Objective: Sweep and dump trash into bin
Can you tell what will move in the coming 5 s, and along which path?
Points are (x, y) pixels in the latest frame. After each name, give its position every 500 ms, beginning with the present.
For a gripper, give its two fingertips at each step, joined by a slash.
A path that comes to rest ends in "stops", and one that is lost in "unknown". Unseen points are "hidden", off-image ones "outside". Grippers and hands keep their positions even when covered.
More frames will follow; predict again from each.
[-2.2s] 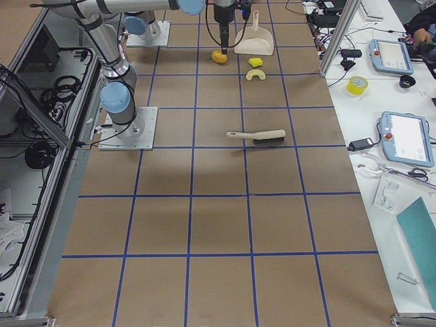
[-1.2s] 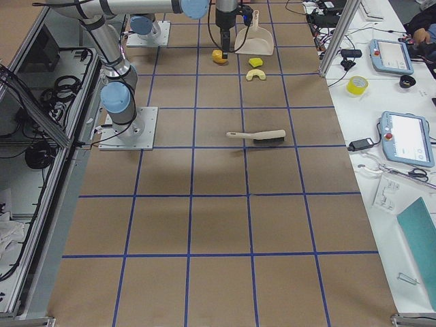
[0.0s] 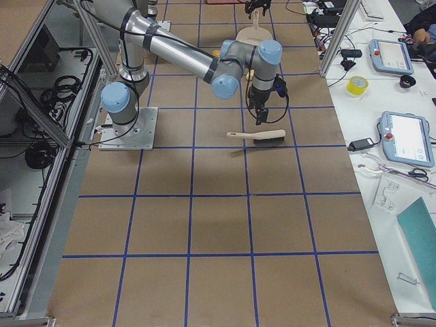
beige hand brush: (260, 136) (260, 136) (260, 136) (260, 136) (262, 133) (263, 129) (261, 118) (255, 96) (252, 85) (250, 78) (249, 70)
robot's left gripper: (263, 17)/(250, 20) (261, 19)/(248, 20) (260, 20)/(247, 20) (258, 22)/(247, 22) stops
robot's right gripper: (251, 111)/(257, 126) (244, 123)/(250, 138) (240, 127)/(244, 142) (237, 132)/(240, 143) (235, 137)/(236, 142) (237, 135)/(238, 139) (239, 120)/(240, 125) (232, 92)/(232, 96) (224, 77)/(224, 80) (224, 73)/(223, 76) (227, 64)/(226, 67)

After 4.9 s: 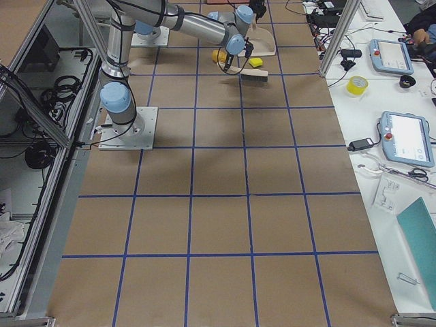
beige hand brush: (249, 74) (250, 62) (249, 51) (248, 45) (247, 43) (246, 43) (239, 48) (232, 52) (226, 55) (221, 58) (217, 59)
beige dustpan: (256, 40) (256, 40) (256, 40) (256, 40) (255, 40) (252, 38) (241, 37) (233, 36) (230, 37) (226, 38) (223, 38)
yellow sponge: (255, 62) (259, 54) (262, 46) (263, 41) (262, 41) (258, 39) (248, 37) (240, 36) (236, 37) (233, 38) (230, 39)
pale yellow curved peel: hidden hidden hidden hidden hidden hidden hidden (233, 40) (229, 41) (225, 43) (222, 44)
robot's left gripper: (255, 23)/(250, 24) (255, 24)/(250, 24) (255, 24)/(250, 24) (255, 24)/(250, 24) (255, 23)/(250, 23) (252, 22)/(247, 22) (242, 19)/(238, 19) (232, 17)/(227, 17) (225, 17)/(220, 17) stops
robot's right gripper: (226, 67)/(225, 71) (229, 55)/(228, 58) (229, 42)/(228, 45) (228, 34)/(226, 37) (226, 33)/(224, 36) (224, 33)/(223, 36) (222, 36)/(221, 39) (205, 46)/(204, 48) (197, 51)/(196, 53) stops

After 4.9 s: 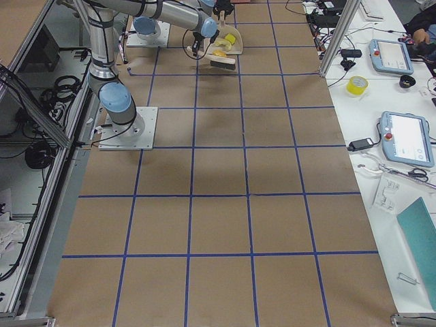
beige hand brush: (217, 61) (217, 55) (219, 47) (223, 40) (229, 43) (235, 45) (252, 58) (273, 76) (273, 100) (274, 122) (274, 134)
beige dustpan: (223, 38) (223, 38) (223, 38) (224, 37) (227, 31) (231, 24) hidden hidden hidden hidden hidden
yellow sponge: (230, 39) (230, 39) (229, 37) (229, 34) (233, 29) (237, 23) hidden hidden hidden hidden hidden
pale yellow curved peel: (222, 44) (222, 44) hidden hidden hidden (232, 26) hidden hidden hidden hidden hidden
orange potato-shaped lump: (219, 56) (221, 51) hidden hidden hidden (241, 27) hidden hidden hidden hidden hidden
robot's left gripper: (224, 20)/(219, 20) (224, 20)/(219, 20) (224, 20)/(219, 20) (225, 20)/(220, 20) (226, 19)/(221, 19) (227, 15)/(222, 15) outside outside outside outside outside
robot's right gripper: (197, 53)/(195, 56) (196, 51)/(195, 53) (201, 36)/(199, 39) (202, 30)/(200, 33) (198, 32)/(196, 34) (208, 37)/(206, 39) (231, 50)/(230, 53) (246, 75)/(246, 79) (250, 102)/(250, 106) (247, 119)/(247, 123) (248, 129)/(248, 133)

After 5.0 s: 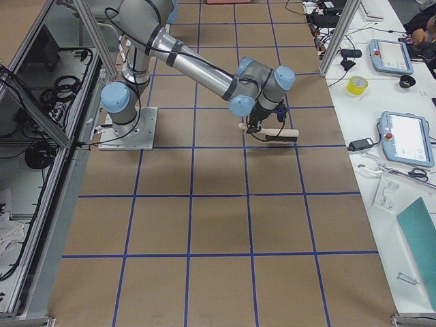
robot's right gripper: (248, 129)/(248, 133) (245, 130)/(245, 134) (245, 131)/(245, 135) (249, 132)/(249, 139) (252, 125)/(253, 140) (253, 116)/(253, 131) (250, 95)/(251, 110) (248, 67)/(248, 81) (244, 53)/(244, 66) (242, 48)/(242, 61) (240, 46)/(241, 60)

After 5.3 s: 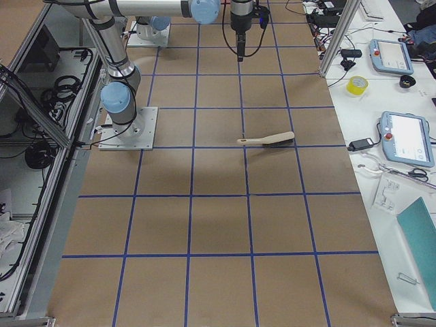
beige dustpan: hidden hidden (264, 10) (264, 12) (264, 16) (264, 20) (265, 23) (264, 28) (262, 32) (260, 36) (258, 40)
robot's left gripper: outside outside outside outside outside/(253, 1) (261, 6)/(256, 7) (262, 8)/(256, 9) (263, 14)/(258, 14) (262, 19)/(257, 19) (260, 21)/(255, 21) (260, 23)/(255, 23)

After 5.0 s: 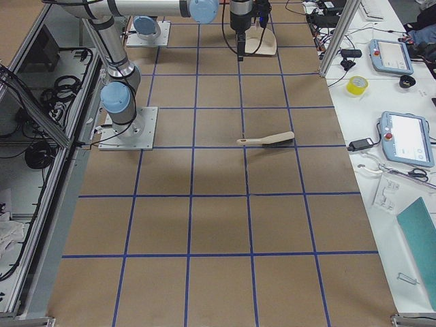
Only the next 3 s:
robot's left gripper: (260, 23)/(255, 23) (262, 21)/(254, 21) (262, 9)/(252, 10) outside outside stops

